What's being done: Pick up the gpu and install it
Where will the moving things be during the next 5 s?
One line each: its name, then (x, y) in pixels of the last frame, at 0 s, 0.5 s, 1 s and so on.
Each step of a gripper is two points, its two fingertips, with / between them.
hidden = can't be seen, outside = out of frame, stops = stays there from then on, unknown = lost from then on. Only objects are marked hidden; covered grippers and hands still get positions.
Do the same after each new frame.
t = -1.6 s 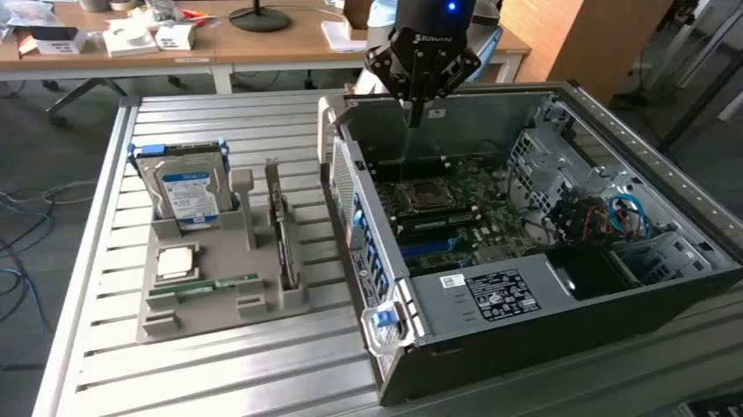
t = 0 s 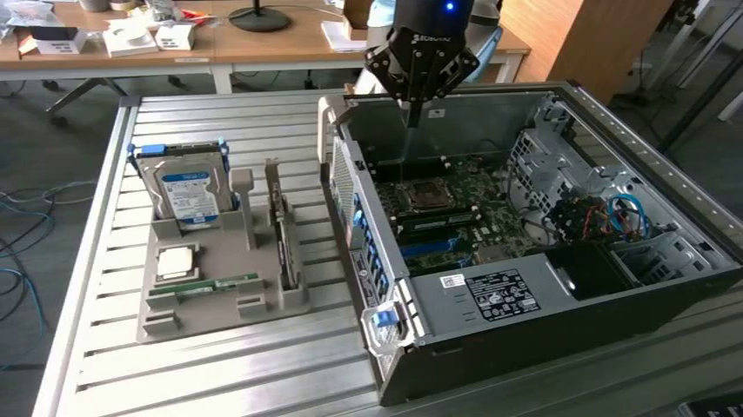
gripper: (409, 122)/(408, 122) (402, 123)/(401, 123) (395, 124)/(394, 124) (388, 125)/(387, 125) (380, 126)/(379, 126) (371, 127)/(370, 127) (361, 128)/(361, 128) (352, 129)/(352, 129) (344, 130)/(344, 130) (335, 131)/(335, 131) (326, 132)/(325, 132)

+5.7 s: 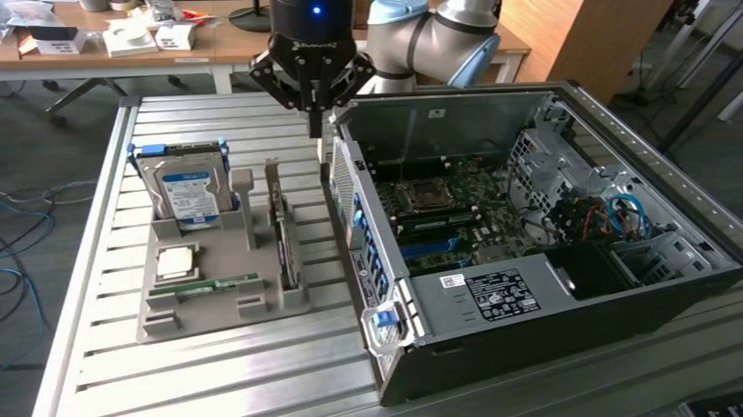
gripper: (313, 133)/(313, 133) (302, 135)/(301, 135) (292, 136)/(291, 136) (285, 137)/(284, 137) (278, 138)/(277, 138) (278, 138)/(277, 138) (279, 138)/(276, 138) (288, 137)/(266, 138) (291, 137)/(262, 139) (290, 143)/(261, 145) (291, 150)/(262, 151)

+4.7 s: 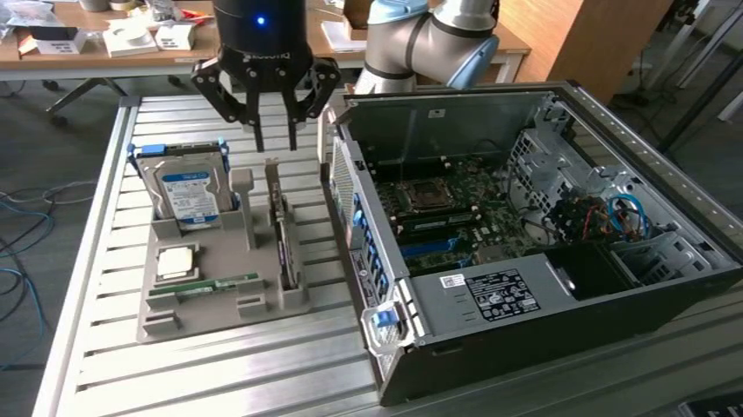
gripper: (291, 146)/(261, 148) (291, 150)/(262, 151) (291, 152)/(262, 153) (292, 158)/(263, 160) (292, 164)/(264, 166) (293, 170)/(264, 172) (293, 176)/(265, 178) (293, 180)/(265, 182) (293, 183)/(265, 185) (292, 189)/(265, 191) (292, 194)/(265, 196)

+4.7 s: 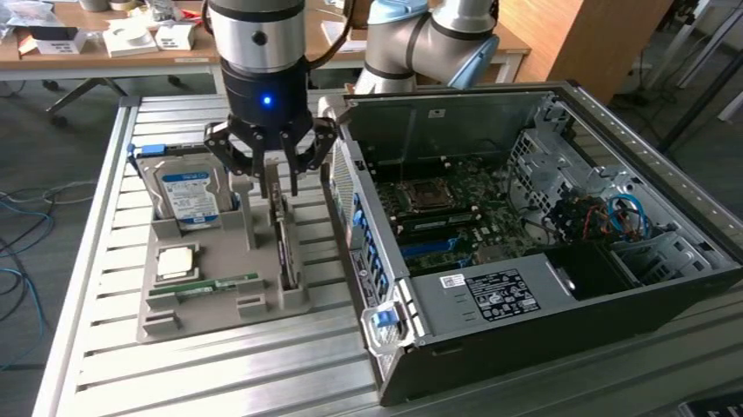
gripper: (292, 191)/(265, 193) (292, 195)/(266, 197) (291, 196)/(265, 198) (290, 198)/(264, 201) (291, 204)/(265, 206) (291, 204)/(265, 206) (291, 209)/(265, 211) (291, 212)/(265, 214) (291, 213)/(265, 215) (291, 215)/(266, 217) (291, 219)/(266, 221)

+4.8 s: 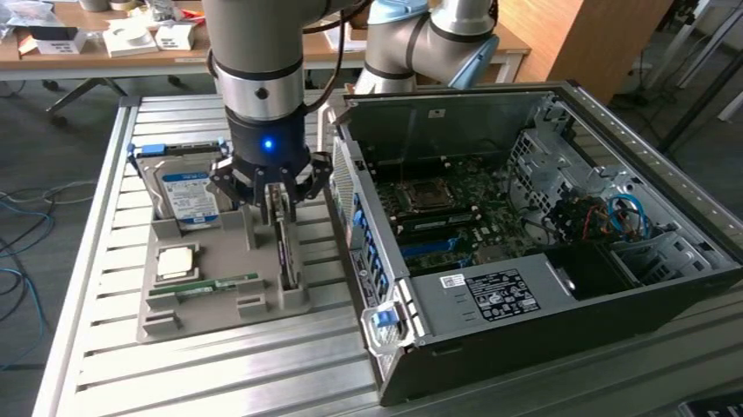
gripper: (291, 217)/(266, 219) (291, 221)/(266, 223) (291, 223)/(266, 225) (291, 226)/(266, 228) (291, 228)/(266, 230) (291, 230)/(267, 232) (292, 233)/(267, 235) (292, 234)/(267, 236) stops

